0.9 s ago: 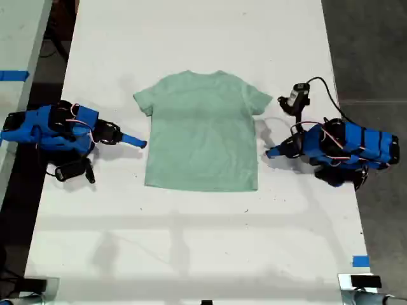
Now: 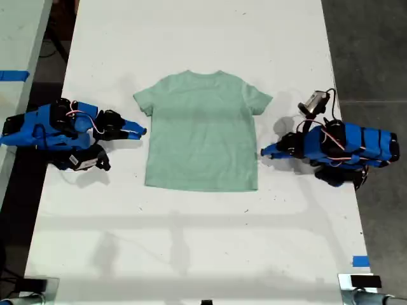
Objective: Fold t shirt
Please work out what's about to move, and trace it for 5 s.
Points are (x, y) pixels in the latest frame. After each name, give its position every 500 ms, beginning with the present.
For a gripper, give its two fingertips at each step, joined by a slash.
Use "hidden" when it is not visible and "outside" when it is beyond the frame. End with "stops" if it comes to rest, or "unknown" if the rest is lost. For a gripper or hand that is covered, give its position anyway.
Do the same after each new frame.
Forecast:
robot's left gripper: (142, 138)/(144, 136) (140, 123)/(140, 122) stops
robot's right gripper: (272, 157)/(266, 154) (281, 120)/(276, 117) (278, 105)/(269, 99) (271, 100)/(270, 100) (257, 83)/(256, 82) (270, 95)/(258, 90) (266, 100)/(265, 99) (225, 86)/(224, 86) (226, 91)/(210, 89) (265, 150)/(264, 150) (273, 158)/(272, 158)

